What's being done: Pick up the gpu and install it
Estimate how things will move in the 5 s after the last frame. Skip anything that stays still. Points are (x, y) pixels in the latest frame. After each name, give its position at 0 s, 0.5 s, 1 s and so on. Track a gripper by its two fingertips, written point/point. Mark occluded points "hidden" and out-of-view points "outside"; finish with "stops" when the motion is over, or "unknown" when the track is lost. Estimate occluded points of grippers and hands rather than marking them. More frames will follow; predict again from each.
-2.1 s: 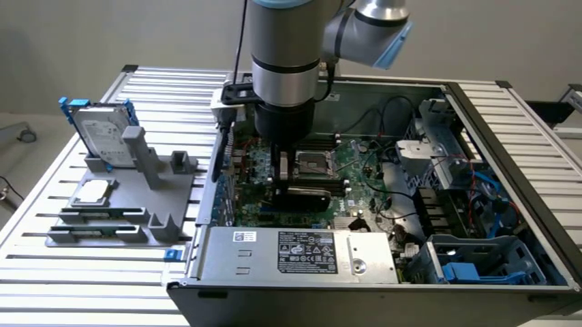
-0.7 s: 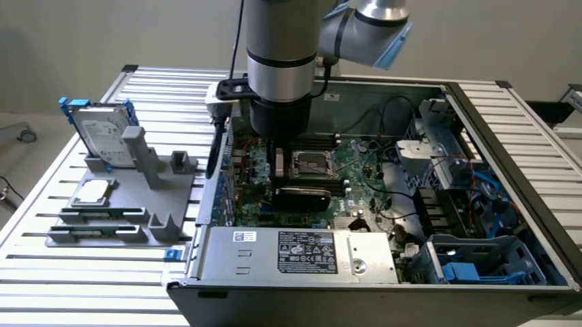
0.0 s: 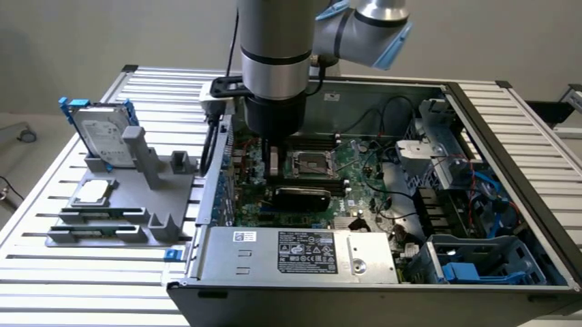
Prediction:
graphics card: (272, 164) (265, 163) (259, 161) (254, 158) (250, 155) (247, 151) (245, 149) (245, 147) stops
gripper: (273, 182)/(273, 182) (265, 181)/(265, 182) (260, 180)/(260, 180) (254, 178)/(254, 179) (250, 176)/(250, 176) (246, 173)/(246, 173) (243, 170)/(243, 170) (243, 170)/(243, 170) stops

